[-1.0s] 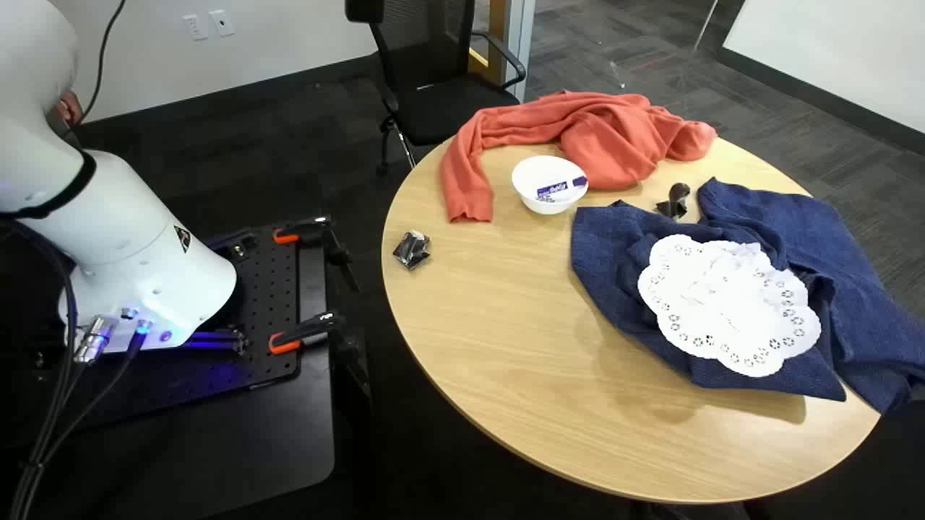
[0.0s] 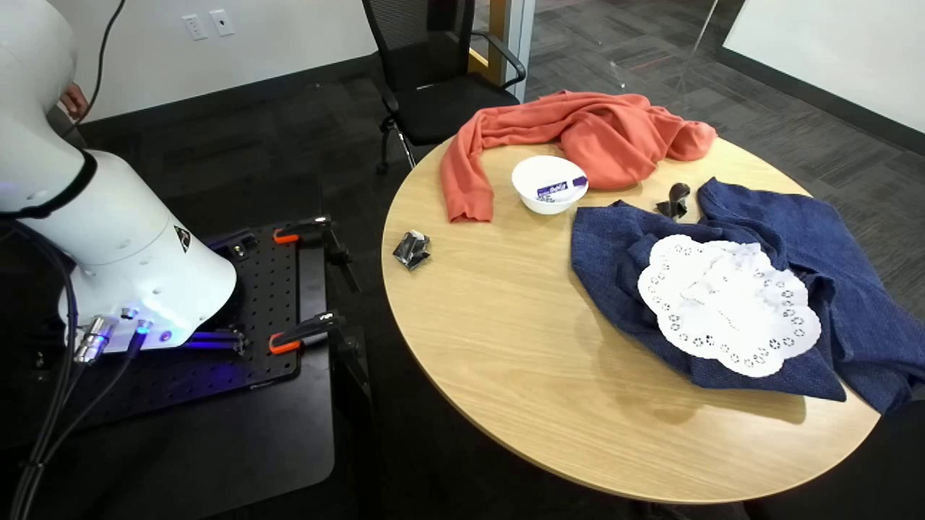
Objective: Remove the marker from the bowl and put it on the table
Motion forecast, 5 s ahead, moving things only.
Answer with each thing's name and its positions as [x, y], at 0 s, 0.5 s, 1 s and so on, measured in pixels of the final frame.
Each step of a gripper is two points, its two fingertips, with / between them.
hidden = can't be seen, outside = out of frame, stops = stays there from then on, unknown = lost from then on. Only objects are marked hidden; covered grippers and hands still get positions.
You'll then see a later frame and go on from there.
gripper: [445, 29]/outside [517, 67]/[491, 29] [534, 84]/[516, 51] [536, 85]/[517, 53] [552, 94]/[540, 61] [551, 128]/[546, 97] [556, 149]/[551, 120] [559, 166]/[554, 138] [555, 178]/[551, 150] [553, 186]/[550, 159] [553, 193]/[551, 172]

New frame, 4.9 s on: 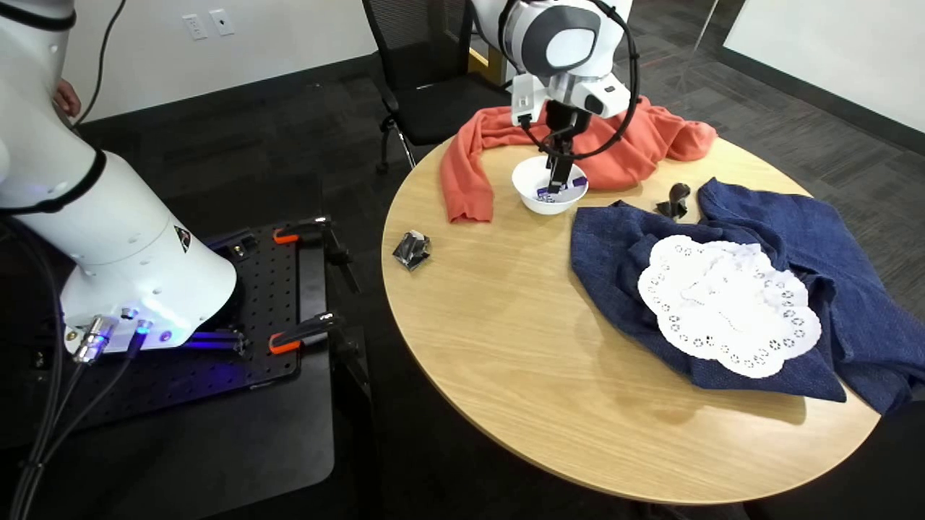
purple and white marker: [561, 188] [561, 188] [561, 188] [561, 185] [570, 150] [571, 139] [550, 172] [515, 221] [492, 250] [485, 278] [494, 276]
gripper: [553, 192]/[551, 168] [554, 196]/[552, 175] [554, 196]/[553, 184] [553, 194]/[552, 189] [562, 162]/[561, 157] [573, 135]/[573, 129] [544, 181]/[547, 174] [508, 227]/[513, 220] [486, 256]/[493, 250] [473, 276]/[484, 267] [473, 278]/[503, 254]

